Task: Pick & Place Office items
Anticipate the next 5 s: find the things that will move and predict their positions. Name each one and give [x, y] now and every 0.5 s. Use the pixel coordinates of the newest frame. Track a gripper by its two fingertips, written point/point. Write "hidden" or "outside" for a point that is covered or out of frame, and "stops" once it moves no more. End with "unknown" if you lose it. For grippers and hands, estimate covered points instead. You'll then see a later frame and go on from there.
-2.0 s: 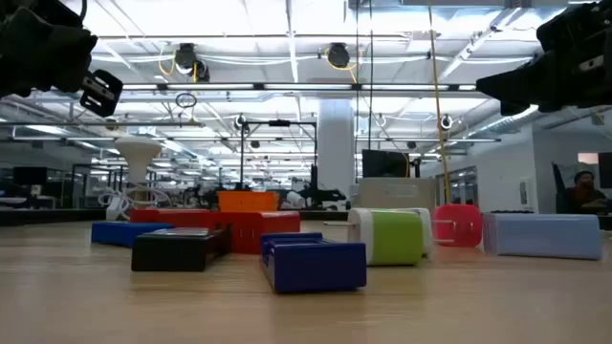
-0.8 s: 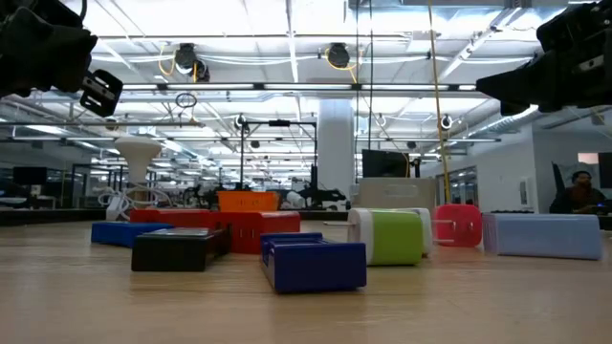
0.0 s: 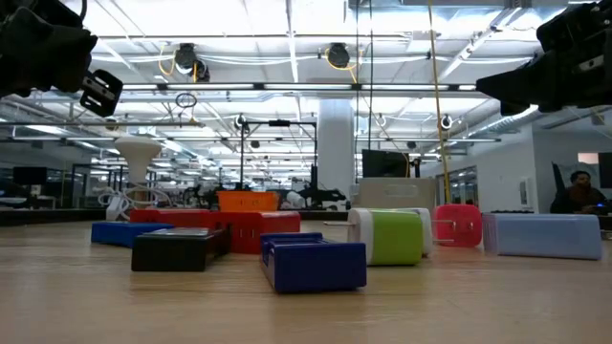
light blue multi-port USB charger: [542, 236] [542, 236] [542, 236] [542, 236] [542, 236] [540, 235] [537, 230] [544, 230] [520, 238] [518, 238] [518, 227]
robot's right gripper: [482, 96]/[482, 96] [482, 94]/[482, 94] [476, 71]/[476, 71] outside outside [549, 109]/[513, 128] [541, 204]/[510, 204] [595, 175]/[534, 195] [561, 223]/[507, 216] [543, 215]/[482, 201] [539, 210]/[485, 206]

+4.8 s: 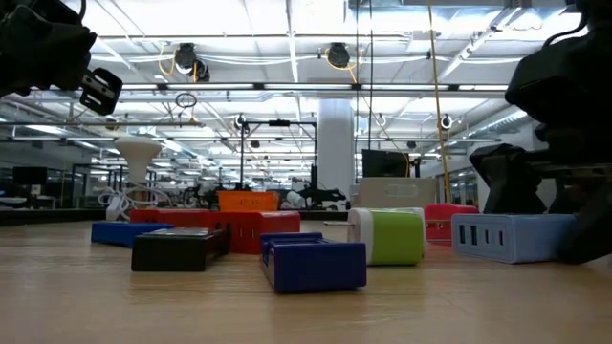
light blue multi-port USB charger: [518, 238] [516, 211] [502, 71] [426, 85] [371, 127] [379, 147] [374, 166] [366, 185] [366, 192] [368, 194] hidden
robot's right gripper: [543, 215]/[480, 210] [530, 175]/[481, 180] [511, 35]/[465, 68] [426, 72]/[409, 89] [375, 120]/[378, 126] [382, 140]/[390, 144] [371, 149]/[380, 152] [371, 174]/[382, 176] [376, 180]/[387, 180] [375, 180]/[388, 181] [373, 176]/[385, 177]

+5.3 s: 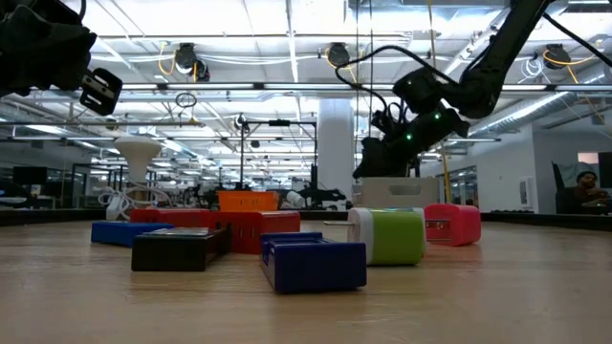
robot's right gripper: [361, 168]/[372, 168] [335, 137]/[343, 140] [330, 96]/[328, 108] [449, 150]/[413, 162] [455, 167]/[416, 171] [450, 137]/[412, 137] [462, 160]/[422, 156] [481, 179]/[437, 176] [469, 188]/[432, 185] [469, 181]/[433, 182] [472, 207]/[434, 204]

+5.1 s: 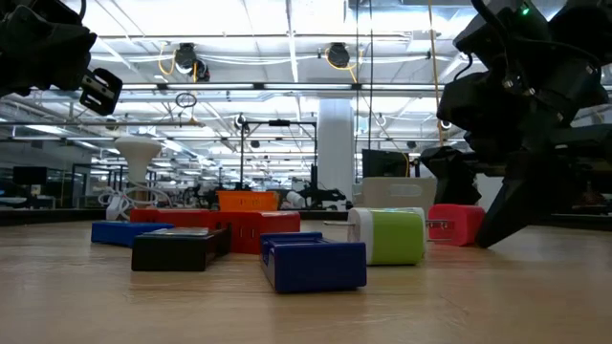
pink wall charger: [456, 225] [454, 222] [452, 219] [449, 216] [443, 208] [415, 175] [381, 137] [366, 123] [354, 122] [340, 99] [337, 92]
robot's left gripper: [92, 37]/[88, 34] [92, 37]/[88, 34] [92, 37]/[88, 34] [92, 37]/[88, 34] [92, 37]/[88, 34] [92, 37]/[88, 34] [92, 37]/[88, 34] [92, 37]/[88, 34] [92, 37]/[88, 34] [110, 22]/[106, 20] outside
robot's right gripper: [472, 207]/[434, 204] [469, 207]/[438, 205] [465, 207]/[441, 205] [455, 198]/[432, 197] [448, 191]/[426, 190] [415, 157]/[398, 160] [379, 119]/[368, 126] [366, 114]/[358, 120] [351, 110]/[346, 115] [338, 95]/[337, 102] [336, 85]/[335, 93]

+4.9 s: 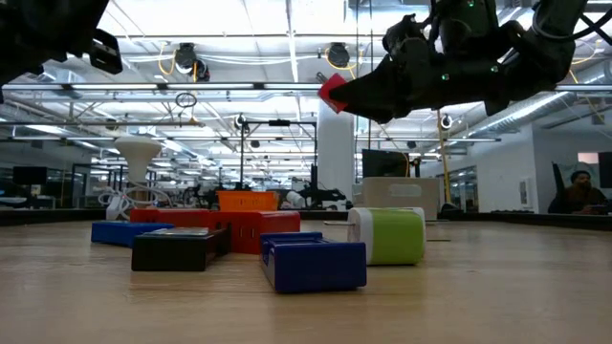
pink wall charger: [337, 93] [337, 89] [338, 53] stops
robot's right gripper: [336, 87]/[335, 94] [336, 83]/[334, 90] [336, 48]/[333, 58] stops

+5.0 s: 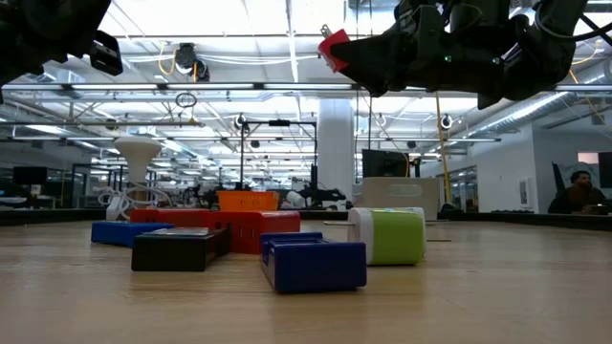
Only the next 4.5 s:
pink wall charger: [338, 51] [338, 51] [337, 58] [337, 55] [338, 50] [338, 52] [339, 45] [341, 39] stops
robot's right gripper: [336, 47]/[333, 56] [336, 47]/[333, 57] [334, 52]/[333, 63] [334, 52]/[334, 64] [334, 46]/[335, 58] [334, 47]/[335, 60] [334, 51]/[334, 64] [338, 26]/[338, 43] stops

